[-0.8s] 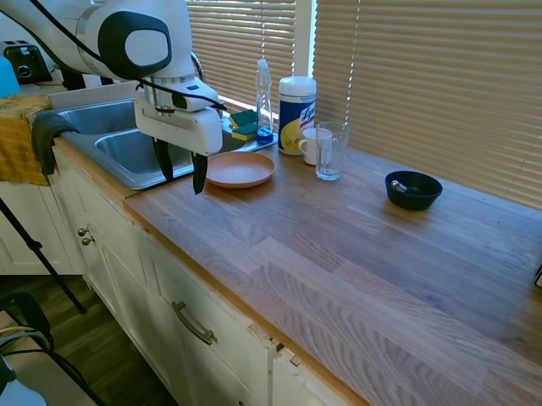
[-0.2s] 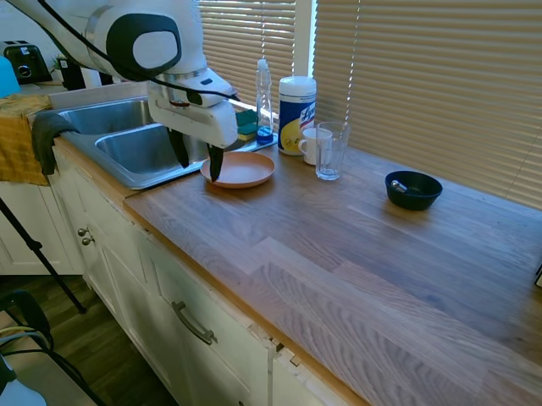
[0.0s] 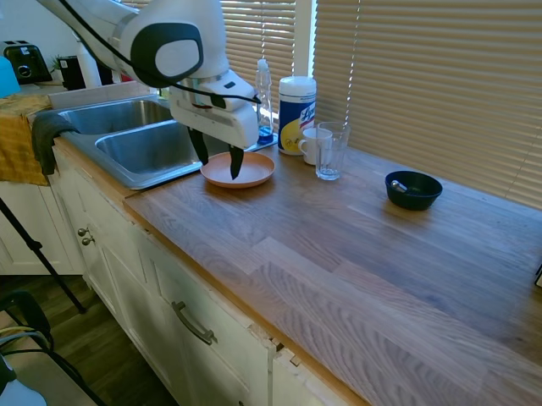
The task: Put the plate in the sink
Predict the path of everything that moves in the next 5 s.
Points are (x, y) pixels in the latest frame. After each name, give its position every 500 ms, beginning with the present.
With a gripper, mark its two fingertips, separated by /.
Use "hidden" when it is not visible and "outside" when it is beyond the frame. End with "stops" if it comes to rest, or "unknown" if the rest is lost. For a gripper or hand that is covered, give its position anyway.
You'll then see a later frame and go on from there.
orange plate: (238, 170) (238, 170) (238, 170) (237, 170) (237, 169) (232, 168) (225, 167) (218, 161) (193, 136) (166, 116) (149, 118)
gripper: (235, 175)/(207, 163) (268, 173)/(241, 159) (277, 177)/(251, 163) (270, 182)/(244, 167) (268, 182)/(247, 169) (263, 181)/(251, 174) (256, 178)/(254, 176) (249, 174)/(249, 174) (232, 143)/(232, 143) (193, 120)/(193, 120) (178, 116)/(178, 116)

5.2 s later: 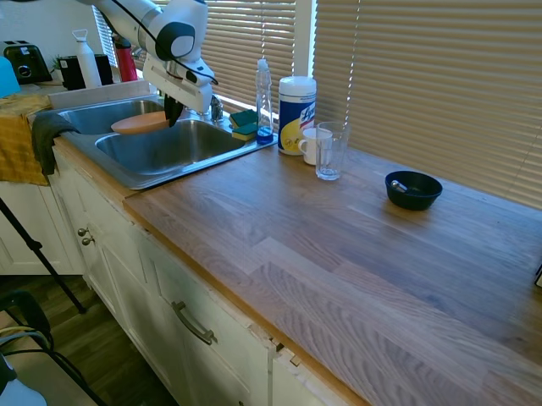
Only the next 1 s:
orange plate: (142, 123) (148, 150) (155, 172)
gripper: (171, 122)/(171, 122) (174, 154)/(174, 154) (177, 172)/(177, 171)

